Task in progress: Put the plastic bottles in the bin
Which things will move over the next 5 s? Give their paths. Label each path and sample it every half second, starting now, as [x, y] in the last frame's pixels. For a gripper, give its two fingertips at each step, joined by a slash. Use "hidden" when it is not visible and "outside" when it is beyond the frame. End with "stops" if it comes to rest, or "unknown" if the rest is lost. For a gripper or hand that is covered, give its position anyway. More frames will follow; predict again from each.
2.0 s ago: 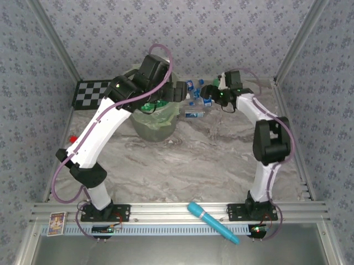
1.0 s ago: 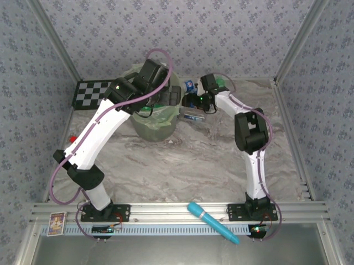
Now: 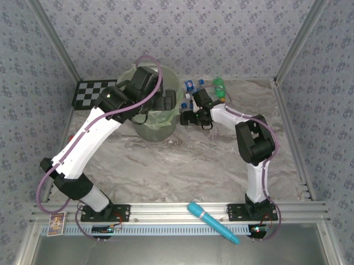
tall clear bottle with blue cap: [196, 114] [193, 113] [196, 104] [200, 81] [182, 69] [155, 68] [142, 81] [140, 97] [136, 99] hidden [134, 99]
robot's left gripper: [145, 98]/[169, 97] [140, 97]/[165, 96] [138, 97]/[163, 97] [135, 95]/[160, 94] [125, 90]/[150, 88] [111, 91]/[137, 88] [104, 93]/[131, 89] [103, 94]/[130, 90] [106, 94]/[133, 91] [137, 91]/[161, 90] [143, 77]/[167, 76]
robot's right gripper: [184, 122]/[198, 122] [183, 120]/[193, 120] [187, 119]/[196, 119] [198, 92]/[207, 93] [182, 67]/[190, 70] [150, 69]/[157, 74] [128, 77]/[143, 84] [131, 80]/[148, 86] [155, 69]/[173, 77] [201, 74]/[219, 84] [216, 84]/[231, 93]

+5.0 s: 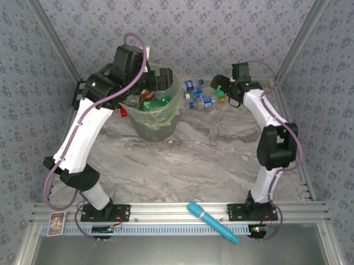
green bottle with yellow cap: [219, 88] [219, 88] [219, 87] [218, 86] [217, 85] [216, 84] [217, 84] [221, 80] [222, 67] [201, 67] [180, 67]
robot's left gripper: [142, 76]/[167, 76] [143, 72]/[167, 71] [141, 72]/[164, 71] [141, 72]/[164, 71] [141, 73]/[165, 72] [141, 73]/[165, 72] [140, 74]/[164, 73] [140, 74]/[164, 73] [145, 75]/[167, 70] [166, 73]/[183, 65] [172, 71]/[187, 64]
robot's right gripper: [216, 84]/[232, 93] [224, 90]/[232, 95] [222, 95]/[228, 99] [220, 97]/[228, 101] [219, 93]/[229, 99] [219, 91]/[226, 96] [218, 94]/[222, 97] [221, 93]/[224, 94] [226, 79]/[229, 80] [201, 80]/[206, 79] [187, 89]/[192, 87]

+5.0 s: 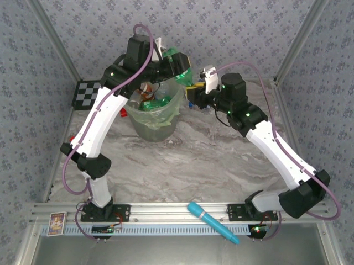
green bottle with yellow cap: [180, 67] [169, 71] [158, 75] [147, 79] [155, 81] [163, 82] [162, 84] [161, 87] [159, 90] [154, 92] [154, 92]
robot's left gripper: [172, 71]/[187, 64] [173, 69]/[183, 65] [138, 69]/[147, 62] [138, 80]/[143, 71] [148, 81]/[152, 71] [148, 80]/[155, 61] [145, 79]/[153, 60] [159, 63]/[167, 45] [149, 78]/[158, 61] [147, 77]/[156, 60] [150, 80]/[161, 63]
robot's right gripper: [187, 89]/[192, 87] [182, 95]/[199, 86] [197, 88]/[217, 80] [203, 86]/[225, 79] [207, 86]/[229, 79] [207, 89]/[229, 82] [206, 90]/[228, 83] [205, 91]/[227, 84] [204, 91]/[226, 85] [203, 92]/[224, 85] [206, 91]/[227, 86]

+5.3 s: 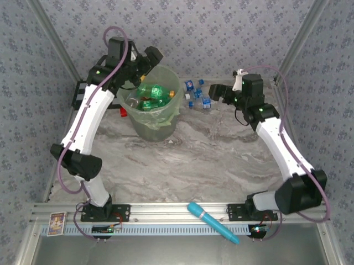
small blue-label bottle with blue cap: [202, 103] [202, 103] [202, 103] [202, 103] [204, 104] [210, 107] [207, 99] [199, 91] [182, 84] [166, 76] [152, 73]
blue-label bottle with white cap: [196, 94] [196, 94] [196, 94] [196, 94] [196, 93] [197, 97] [198, 99] [199, 101] hidden hidden hidden
robot's left gripper: [144, 74]/[158, 58] [134, 73]/[152, 59] [128, 72]/[147, 61] [123, 76]/[142, 64] [121, 76]/[140, 64] [118, 81]/[137, 69] [112, 90]/[130, 77] [103, 100]/[122, 88] [98, 107]/[115, 95] stops
robot's right gripper: [213, 88]/[231, 91] [214, 96]/[222, 107] [211, 97]/[215, 110] [212, 96]/[213, 109] [213, 99]/[213, 108] [224, 103]/[224, 112] [231, 94]/[230, 104] [208, 75]/[209, 85] [177, 61]/[181, 71] [164, 59]/[168, 70] [161, 53]/[171, 72]

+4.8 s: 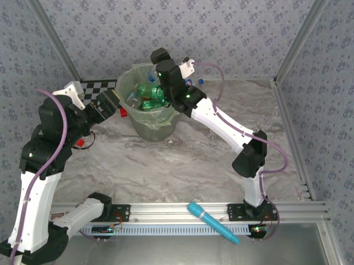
small blue-label bottle with blue cap: [155, 72] [147, 75] stops
robot's left gripper: [95, 107]/[113, 95] [95, 107]/[113, 95] [97, 107]/[115, 95] [112, 107]/[130, 97] [115, 95]/[135, 86] [114, 92]/[135, 83] [112, 90]/[134, 82] [112, 90]/[134, 82] [110, 93]/[132, 86] [108, 94]/[130, 87] [107, 94]/[129, 87]
robot's right gripper: [161, 53]/[170, 72] [161, 53]/[172, 71] [163, 52]/[176, 69] [197, 55]/[212, 70] [210, 68]/[225, 81] [203, 76]/[217, 85] [198, 82]/[211, 90] [193, 97]/[208, 102] [192, 101]/[209, 104] [193, 95]/[208, 104] [195, 99]/[209, 108]

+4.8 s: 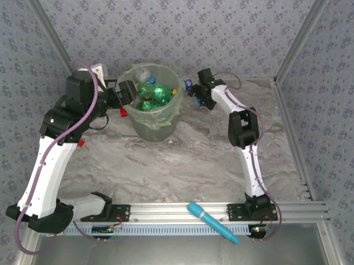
blue-label bottle with white cap: [200, 102] [202, 103] [204, 100] [208, 80] [186, 67] [149, 74] [143, 88] [141, 100] [140, 104] stops
robot's left gripper: [108, 93]/[130, 87] [106, 94]/[129, 87] [106, 94]/[129, 87] [109, 95]/[131, 89] [108, 96]/[130, 91] [104, 97]/[127, 93] [101, 98]/[124, 93] [100, 98]/[123, 93] [108, 96]/[129, 90] [126, 97]/[144, 89] [130, 101]/[147, 92]
robot's right gripper: [194, 96]/[207, 105] [198, 105]/[209, 112] [201, 104]/[210, 109] [203, 86]/[214, 89] [182, 76]/[193, 73] [149, 83]/[158, 75] [137, 93]/[145, 83] [138, 100]/[153, 82] [148, 87]/[167, 73] [167, 82]/[188, 71] [171, 82]/[191, 72]

